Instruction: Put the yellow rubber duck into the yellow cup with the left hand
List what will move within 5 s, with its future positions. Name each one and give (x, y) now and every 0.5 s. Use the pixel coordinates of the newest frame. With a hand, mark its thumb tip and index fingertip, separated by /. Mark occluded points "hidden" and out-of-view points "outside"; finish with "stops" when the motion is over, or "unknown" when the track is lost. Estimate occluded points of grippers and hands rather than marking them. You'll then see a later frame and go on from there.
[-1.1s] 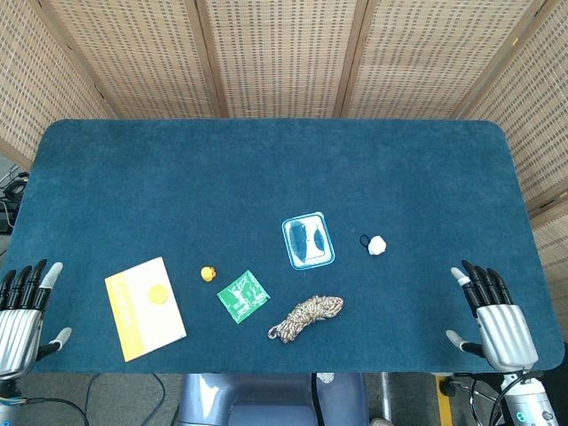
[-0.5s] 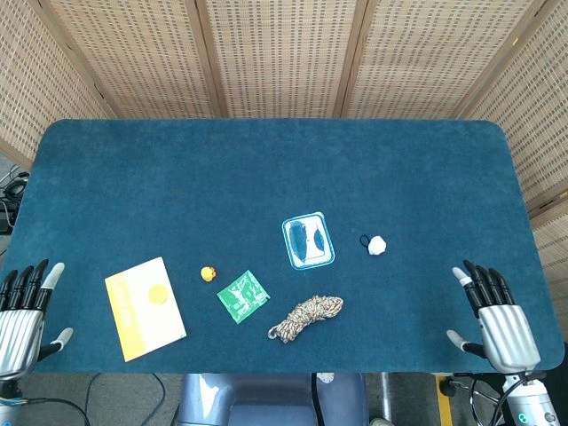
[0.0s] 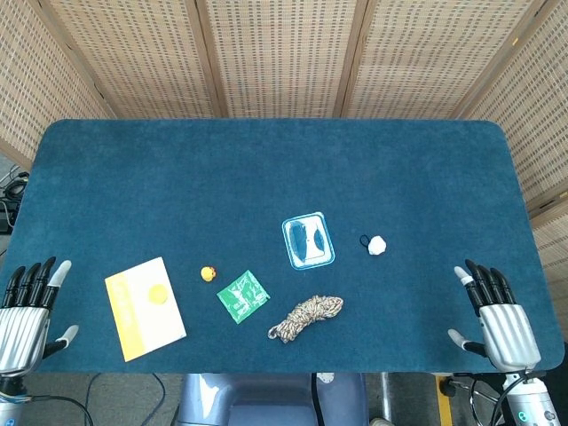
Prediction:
yellow rubber duck: (209, 273) (209, 273) (209, 273) (209, 273) (209, 273) (209, 273) (207, 277) (203, 278) (198, 275) (168, 291) (154, 292)
left robot hand: (75, 328)/(68, 263) (112, 312)/(123, 251) (160, 291)/(178, 253) (187, 280)/(202, 257) (194, 286)/(211, 261) (197, 285)/(213, 262) (200, 285)/(214, 267) (197, 284)/(211, 267) (192, 282)/(205, 263) (161, 299)/(174, 281) (146, 300)/(157, 282)
right robot hand: (450, 331)/(456, 268) (451, 330)/(458, 267) (453, 328)/(462, 264) (459, 326)/(470, 261) stops

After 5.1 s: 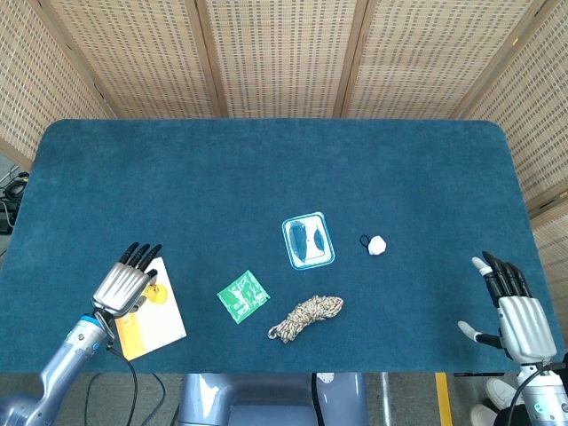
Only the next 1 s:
left robot hand: (145, 299)/(154, 280) (147, 301)/(160, 280) (148, 295)/(168, 251)

